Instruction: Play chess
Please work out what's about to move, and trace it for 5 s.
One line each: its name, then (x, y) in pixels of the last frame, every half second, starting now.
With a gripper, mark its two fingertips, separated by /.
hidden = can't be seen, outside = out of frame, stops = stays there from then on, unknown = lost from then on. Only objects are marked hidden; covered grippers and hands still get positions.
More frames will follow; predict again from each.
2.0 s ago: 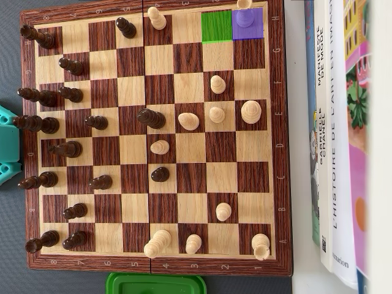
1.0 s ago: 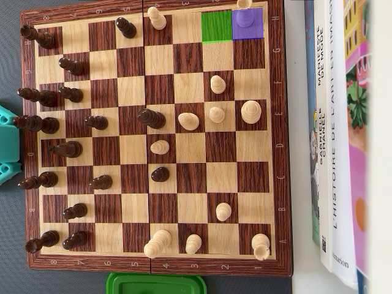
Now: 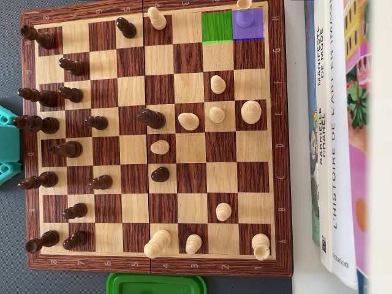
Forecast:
gripper: outside outside outside outside outside outside (128, 5)/(133, 20) (166, 12)/(169, 26) (193, 5)/(195, 25) outside/(227, 6) outside/(238, 7)

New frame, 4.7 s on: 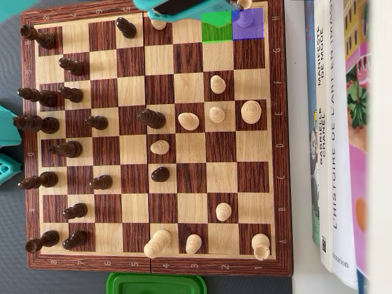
gripper: outside/(231, 5) outside/(241, 8) outside/(243, 13) outside/(254, 13) (245, 0)/(247, 18) (242, 3)/(244, 21) outside/(241, 6) outside/(243, 8) outside/(248, 10) (247, 2)/(249, 19) (247, 1)/(249, 13)

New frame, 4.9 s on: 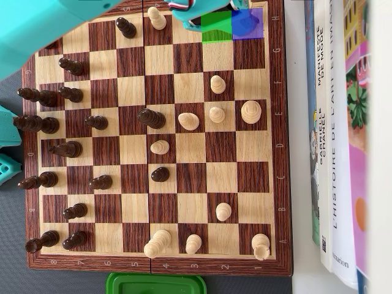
white rook: (245, 12) (245, 12) (242, 12) (224, 10) (212, 9) (213, 12) (212, 15) stops
gripper: (247, 1)/(249, 17) (247, 1)/(248, 10) (247, 1)/(248, 8) outside/(230, 6) outside/(211, 6) (213, 0)/(214, 7) (215, 4)/(216, 11) (212, 10)/(213, 16) (213, 11)/(215, 18) (213, 12)/(215, 21) (213, 13)/(216, 27)

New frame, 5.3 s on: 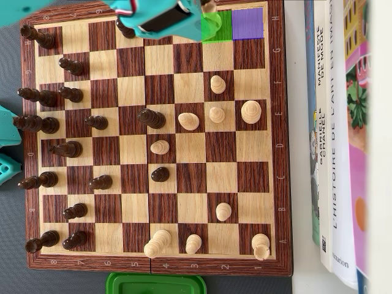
gripper: (205, 7)/(208, 22) outside/(190, 8) (143, 43)/(146, 65) (98, 121)/(98, 146) (89, 132)/(88, 157) (72, 133)/(70, 161) (23, 128)/(22, 160) outside outside outside outside

